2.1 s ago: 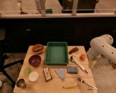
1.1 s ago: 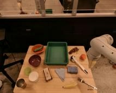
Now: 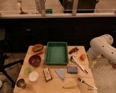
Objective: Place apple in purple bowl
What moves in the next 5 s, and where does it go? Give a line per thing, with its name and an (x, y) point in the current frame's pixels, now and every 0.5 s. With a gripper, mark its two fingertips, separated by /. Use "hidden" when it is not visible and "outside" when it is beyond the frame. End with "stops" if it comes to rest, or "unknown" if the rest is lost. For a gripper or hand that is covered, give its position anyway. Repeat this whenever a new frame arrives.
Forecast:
robot's right gripper: (89, 68)/(86, 55) (89, 68)/(86, 55) (89, 68)/(86, 55) (89, 68)/(86, 55) (88, 65)/(84, 53) (85, 63)/(81, 51) (85, 63)/(81, 51) (86, 62)/(79, 51) (89, 59)/(77, 53) (89, 59)/(77, 54) (89, 59)/(78, 54)

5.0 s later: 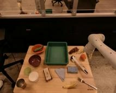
red apple: (83, 57) (83, 57) (83, 57) (83, 57) (84, 56) (84, 55) (85, 53) (82, 52) (77, 51) (76, 51) (76, 51)
robot's right gripper: (89, 59)/(78, 54) (89, 59)/(78, 56) (88, 58)/(77, 56) (88, 59)/(77, 57) (85, 59)/(80, 59) (83, 58)/(83, 58) (84, 56)/(83, 56) (80, 54)/(80, 53) (76, 53)/(76, 53) (75, 53)/(74, 53) (75, 53)/(74, 53)

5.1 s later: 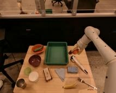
red apple: (76, 51) (71, 51) (67, 51) (62, 52) (57, 52) (54, 53) (51, 53) (50, 53) (47, 52) (42, 53) (38, 54)
robot's right gripper: (75, 53)/(74, 53) (70, 53)/(70, 53) (66, 53)/(65, 53) (61, 54)/(60, 54) (56, 54)/(56, 54) (52, 55)/(51, 55) (50, 55)/(49, 55) (50, 56)/(49, 56) (46, 54)/(46, 54) (41, 55)/(41, 55) (38, 56)/(37, 57)

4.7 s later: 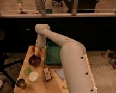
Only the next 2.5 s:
red apple: (40, 53) (36, 55) (34, 56) (34, 57) stops
robot's right gripper: (40, 55)/(39, 56) (36, 57)/(36, 57) (34, 59)/(34, 59) (34, 60)/(33, 60) (37, 59)/(30, 62) (39, 58)/(27, 62)

